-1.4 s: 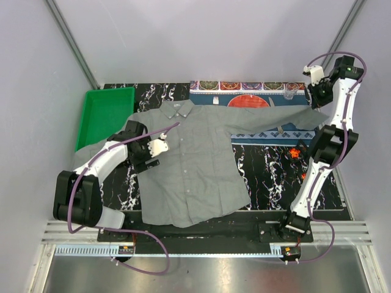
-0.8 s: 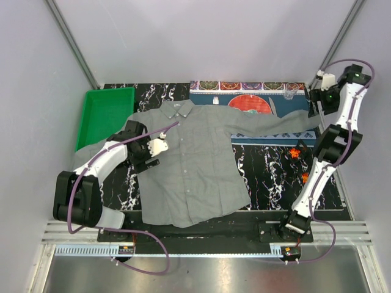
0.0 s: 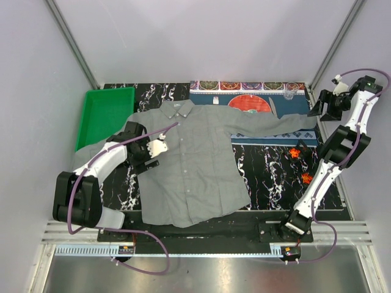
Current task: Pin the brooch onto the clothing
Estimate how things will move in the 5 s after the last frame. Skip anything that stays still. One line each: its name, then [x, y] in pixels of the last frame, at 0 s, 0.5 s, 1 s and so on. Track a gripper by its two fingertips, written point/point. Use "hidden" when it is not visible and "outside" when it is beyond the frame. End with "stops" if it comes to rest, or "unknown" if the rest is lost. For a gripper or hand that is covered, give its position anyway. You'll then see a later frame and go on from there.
robot's left gripper: [138, 155]/[144, 171] [138, 155]/[144, 171] [138, 157]/[144, 173] [138, 157]/[144, 173] [138, 157]/[144, 173] [139, 158]/[144, 174] [139, 158]/[144, 174] [139, 155]/[145, 171] [150, 156]/[153, 174] [152, 123]/[164, 144] [161, 120]/[173, 141]
robot's right gripper: [309, 116]/[320, 120] [309, 116]/[321, 120] [306, 118]/[316, 121] [310, 123]/[311, 123] [309, 118]/[324, 121] [305, 118]/[318, 122] [308, 121]/[308, 121] [321, 119]/[321, 119] [318, 123]/[331, 125] [324, 89]/[344, 90] [291, 117]/[307, 110]

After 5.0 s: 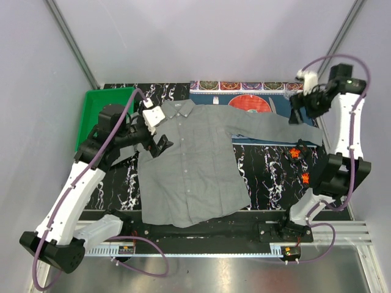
orange leaf brooch: [306, 178] [306, 178] [306, 178] [306, 178] [306, 178] [306, 178] [306, 178] [307, 175] hidden hidden [244, 87]
robot's left gripper: [161, 122]/[173, 143] [165, 140]/[174, 160] [167, 138]/[176, 157] [167, 139]/[176, 158] [168, 138]/[177, 157] [168, 139]/[177, 157] [168, 139]/[177, 157] [168, 138]/[177, 157] [168, 138]/[177, 156] [162, 130]/[174, 143] [165, 115]/[179, 130]
robot's right gripper: [290, 122]/[305, 115] [301, 171]/[311, 164] [315, 181]/[318, 172] [311, 178]/[311, 163] [307, 182]/[303, 167] [308, 183]/[304, 168] [307, 183]/[304, 170] [307, 180]/[306, 171] [307, 173]/[305, 163] [274, 130]/[274, 119] [239, 94]/[243, 84]

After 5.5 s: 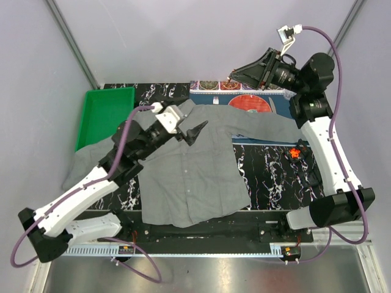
orange leaf brooch: [229, 79] [227, 86] [224, 92] [222, 96] [217, 103] [208, 117] [204, 133] [204, 137] [203, 137] [202, 137] [204, 128]
robot's left gripper: [188, 97]/[207, 120] [207, 87]/[226, 109] [217, 85]/[229, 100] [220, 85]/[228, 96] [221, 93]/[222, 94] [203, 119]/[203, 119] [201, 130]/[201, 130] [201, 132]/[201, 132] [201, 132]/[201, 132] [200, 131]/[200, 134] [178, 128]/[185, 141]
robot's right gripper: [230, 75]/[231, 72] [228, 83]/[228, 82] [225, 90]/[225, 88] [225, 93]/[223, 90] [226, 95]/[223, 91] [225, 109]/[224, 109] [217, 127]/[216, 128] [208, 137]/[208, 137] [205, 139]/[205, 139] [205, 138]/[205, 138] [211, 133]/[211, 133]

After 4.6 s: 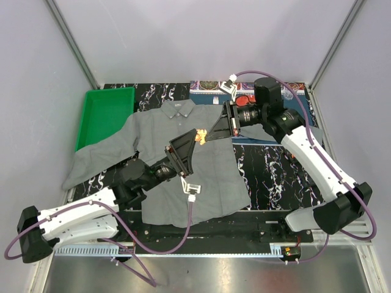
orange leaf brooch: [201, 136] [205, 125] [209, 114] [213, 110] [211, 112] [210, 112] [210, 112] [209, 113] [202, 117] [188, 124] hidden
robot's left gripper: [197, 131]/[198, 135] [169, 119]/[181, 136] [171, 104]/[185, 126] [192, 116]/[195, 123] [193, 106]/[197, 117] [199, 107]/[202, 115] [203, 112]/[206, 121] [204, 111]/[206, 118] [206, 114]/[206, 114] [181, 114]/[181, 114] [174, 123]/[174, 123]
robot's right gripper: [205, 138]/[205, 138] [215, 126]/[215, 126] [218, 111]/[218, 111] [216, 111]/[216, 111] [215, 115]/[215, 115] [213, 116]/[213, 116] [213, 115]/[213, 115] [212, 117]/[212, 117] [212, 119]/[212, 118] [214, 136]/[221, 123] [205, 132]/[213, 125]

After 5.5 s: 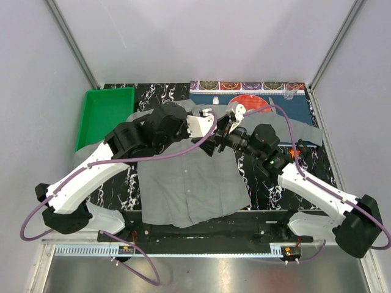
orange leaf brooch: hidden hidden hidden hidden hidden [183, 139] [184, 139] [185, 139] [177, 136] [162, 130] [149, 127]
robot's left gripper: [176, 119]/[176, 119] [178, 121]/[178, 121] [178, 126]/[178, 126] [181, 129]/[181, 129] [172, 119]/[181, 137] [164, 128]/[176, 147] [184, 134]/[189, 144] [190, 140]/[190, 142] [184, 133]/[185, 134] [166, 120]/[167, 120] [148, 117]/[148, 117]
robot's right gripper: [193, 138]/[201, 125] [186, 134]/[192, 126] [186, 129]/[190, 123] [186, 130]/[186, 129] [188, 138]/[188, 138] [187, 140]/[187, 140] [187, 143]/[187, 143] [187, 144]/[187, 144] [191, 149]/[193, 143] [201, 162]/[207, 145] [201, 186]/[201, 174]

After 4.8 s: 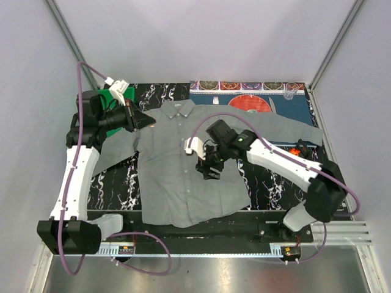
grey button-up shirt: [192, 157] [192, 157] [192, 157] [194, 158] [197, 161] [201, 164] stops
orange leaf brooch: [151, 126] [146, 129] [142, 133] [139, 136] [138, 138] stops
robot's left gripper: [155, 119]/[155, 120] [143, 118]/[144, 118] [143, 124]/[144, 124] [142, 135]/[143, 135] [139, 137]/[140, 136] [141, 141]/[141, 140] [140, 135]/[140, 134] stops
robot's right gripper: [204, 178]/[205, 164] [202, 191]/[202, 180] [187, 157]/[190, 148] [194, 172]/[197, 164] [207, 183]/[209, 175] [187, 149]/[190, 145] [168, 135]/[172, 133] [164, 142]/[167, 140] [165, 144]/[168, 142] [163, 143]/[165, 142] [164, 143]/[165, 143]

